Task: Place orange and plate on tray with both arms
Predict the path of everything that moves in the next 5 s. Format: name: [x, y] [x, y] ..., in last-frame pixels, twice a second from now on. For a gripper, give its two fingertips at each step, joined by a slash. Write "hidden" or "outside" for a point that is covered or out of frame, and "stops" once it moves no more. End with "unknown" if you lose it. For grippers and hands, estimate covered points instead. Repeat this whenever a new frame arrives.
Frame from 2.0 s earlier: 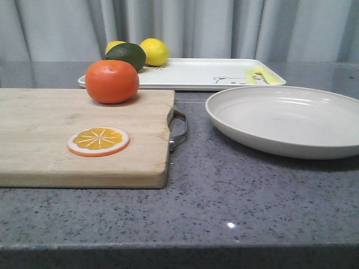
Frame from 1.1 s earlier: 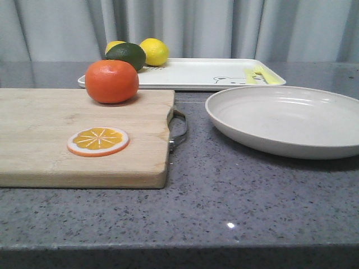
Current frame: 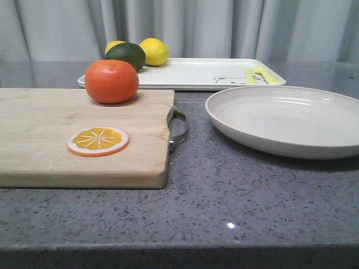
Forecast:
whole orange: [112, 82] [112, 82] [112, 82] [112, 82] [112, 82] [112, 82] [112, 82] [111, 82] [123, 76] [186, 52] [250, 72]
robot's left gripper: outside outside outside outside outside [71, 23]/[108, 15] [92, 61]/[128, 53] [97, 83]/[134, 74] [107, 83]/[136, 74] [170, 52]/[203, 42] [242, 75]/[280, 68]

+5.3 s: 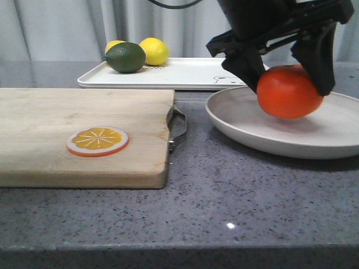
whole orange: [289, 91] [293, 105] stops
robot's left gripper: [275, 93]/[317, 88] [278, 106]/[322, 104] [269, 103]/[320, 102] [275, 71]/[331, 66] [274, 21]/[330, 9] outside outside outside outside outside outside

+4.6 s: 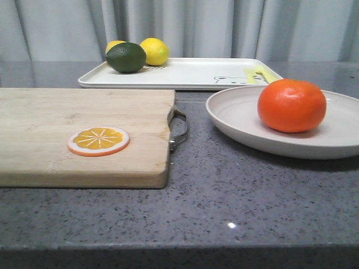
whole orange: [292, 106] [292, 106] [292, 106] [287, 107] [267, 49] [230, 22] [195, 33] [189, 48] [192, 58] [192, 61] [191, 62]
round off-white plate: [296, 122] [296, 122] [296, 122] [292, 124] [274, 65] [234, 36] [196, 43] [190, 55] [193, 62] [193, 65] [193, 67]
robot's right gripper: outside outside [358, 121]/outside outside [345, 55]/[348, 57] [287, 33]/[289, 34] [243, 39]/[244, 41] [233, 56]/[234, 57] [236, 62]/[238, 63] [235, 60]/[243, 64] [237, 36]/[250, 42]

